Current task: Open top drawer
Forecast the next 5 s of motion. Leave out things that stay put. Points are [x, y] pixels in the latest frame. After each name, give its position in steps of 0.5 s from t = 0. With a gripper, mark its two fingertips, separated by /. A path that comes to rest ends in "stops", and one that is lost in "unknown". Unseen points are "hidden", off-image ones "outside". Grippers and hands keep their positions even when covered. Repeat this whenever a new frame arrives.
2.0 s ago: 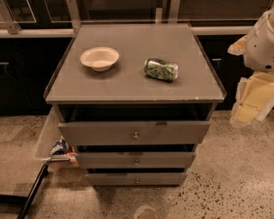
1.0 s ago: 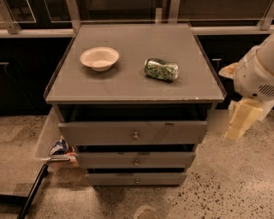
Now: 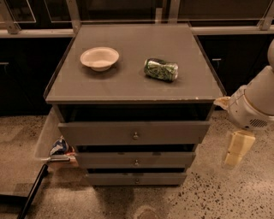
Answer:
robot gripper with yellow fingers: [214, 102]/[229, 166] [206, 107]/[221, 168] [198, 112]/[212, 171] [191, 115]/[205, 173] [186, 114]/[200, 171] [180, 112]/[191, 167] [173, 112]/[183, 163] [169, 111]/[179, 161] [168, 111]/[177, 158] [169, 111]/[177, 157] [168, 113]/[174, 153]

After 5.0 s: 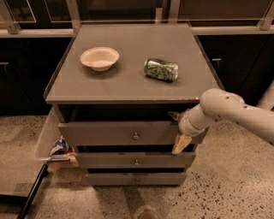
gray wooden drawer with metal knob: [134, 124] [134, 126] [134, 128] [134, 128] [134, 127] [134, 135] [134, 142] [134, 142] [134, 143] [134, 145] [134, 151]
robot gripper with yellow fingers: [168, 113]/[174, 153] [168, 120]/[170, 144] [169, 125]/[170, 142] [170, 124]/[172, 145] [173, 120]/[179, 156] [178, 134]/[182, 161] [183, 148]/[185, 166] [183, 147]/[186, 165] [184, 149]/[186, 167] [188, 152]/[191, 173] [194, 162]/[196, 182]

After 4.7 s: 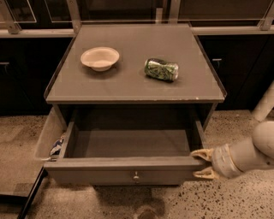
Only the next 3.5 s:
gray wooden drawer with metal knob: [134, 147] [134, 153] stops
robot gripper with yellow fingers: [191, 154]/[194, 174] [195, 166]/[198, 185] [196, 169]/[200, 192] [196, 168]/[203, 195] [195, 168]/[205, 199] [191, 152]/[207, 197] [188, 136]/[208, 195] [185, 126]/[210, 194]

